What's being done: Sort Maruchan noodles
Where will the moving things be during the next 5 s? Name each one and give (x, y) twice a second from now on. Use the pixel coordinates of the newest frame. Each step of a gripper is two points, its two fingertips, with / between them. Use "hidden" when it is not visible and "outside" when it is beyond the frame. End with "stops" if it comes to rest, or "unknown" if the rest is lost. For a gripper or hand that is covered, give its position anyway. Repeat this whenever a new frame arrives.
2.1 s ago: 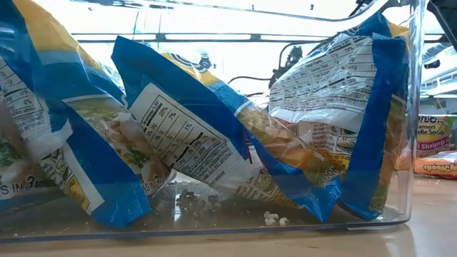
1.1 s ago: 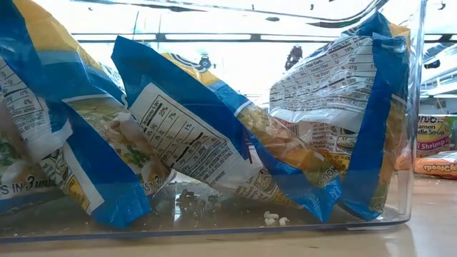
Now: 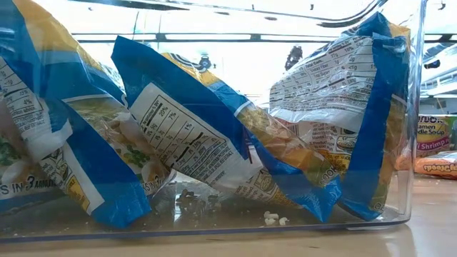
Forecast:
left gripper: outside outside (104, 104)/(118, 104) (102, 107)/(117, 107) (101, 111)/(115, 111) (100, 114)/(114, 114) (99, 114)/(114, 114) (93, 100)/(114, 100) (130, 57)/(144, 54) (143, 47)/(164, 49) (151, 36)/(176, 29)
right gripper: outside outside outside outside outside outside outside outside (403, 64)/(430, 69) (421, 107)/(456, 111) (437, 127)/(456, 126)

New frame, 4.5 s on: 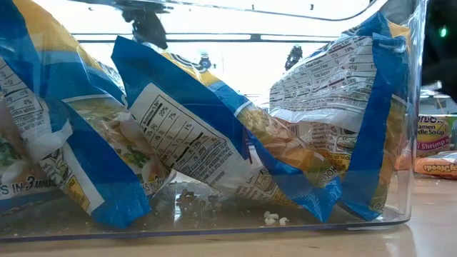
orange ramen packet: (439, 164) (437, 156) (436, 151) hidden hidden hidden hidden hidden (136, 61) hidden hidden
left gripper: (143, 47)/(164, 49) (151, 36)/(176, 29) (156, 29)/(183, 18) outside outside outside outside outside (122, 74)/(131, 72) (115, 111)/(125, 111) (105, 118)/(119, 118)
right gripper: (421, 107)/(456, 111) (437, 127)/(456, 126) (446, 139)/(456, 136) outside outside outside outside outside outside outside outside

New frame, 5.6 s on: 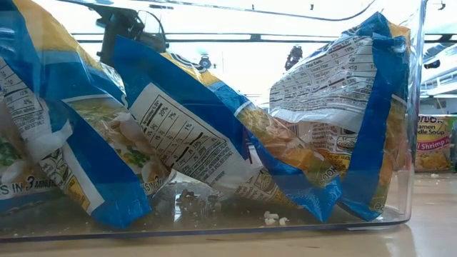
left gripper: (100, 107)/(125, 111) (87, 62)/(109, 66) outside outside outside outside outside outside outside outside (104, 75)/(113, 75)

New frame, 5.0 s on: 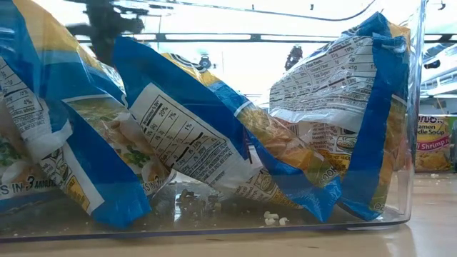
left gripper: (104, 75)/(113, 75) (107, 104)/(118, 104) (118, 114)/(129, 114) (136, 114)/(146, 114) (137, 116)/(148, 116) (139, 118)/(150, 118) (139, 118)/(150, 118) (129, 111)/(150, 111) (138, 80)/(170, 76) (148, 49)/(189, 40) (150, 41)/(192, 31)

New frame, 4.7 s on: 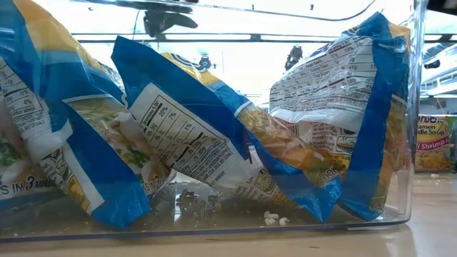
left gripper: (152, 37)/(197, 26) (148, 43)/(189, 33) (144, 49)/(181, 40) (148, 63)/(180, 55) (182, 109)/(209, 104) (209, 135)/(231, 131) (226, 139)/(238, 137) (228, 106)/(238, 103) (173, 83)/(181, 81) (116, 96)/(126, 96) (111, 114)/(121, 114)
right gripper: outside outside outside (303, 93)/(334, 93) (299, 20)/(344, 24) (295, 12)/(346, 15) (294, 14)/(342, 16) outside outside outside outside

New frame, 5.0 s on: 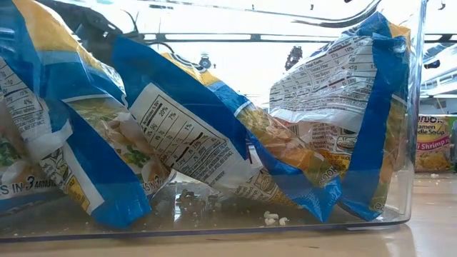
shrimp noodle cup: (431, 143) (431, 143) (431, 143) (431, 143) (431, 143) (431, 143) (431, 143) (431, 143) (428, 144) (422, 144) (415, 145)
left gripper: (111, 114)/(121, 114) (100, 107)/(118, 107) (100, 107)/(118, 107) (100, 107)/(118, 107) (105, 85)/(119, 85) (112, 49)/(121, 49) (119, 30)/(125, 31) (117, 22)/(124, 23) (117, 27)/(124, 26) (122, 52)/(131, 49) (127, 77)/(138, 72)
right gripper: outside (283, 13)/(332, 19) (267, 11)/(312, 18) (267, 7)/(310, 17) (293, 8)/(327, 15) (330, 12)/(349, 11) (396, 25)/(432, 14) (399, 109)/(424, 114) (394, 113)/(422, 112) (397, 75)/(430, 71) (399, 36)/(438, 30)

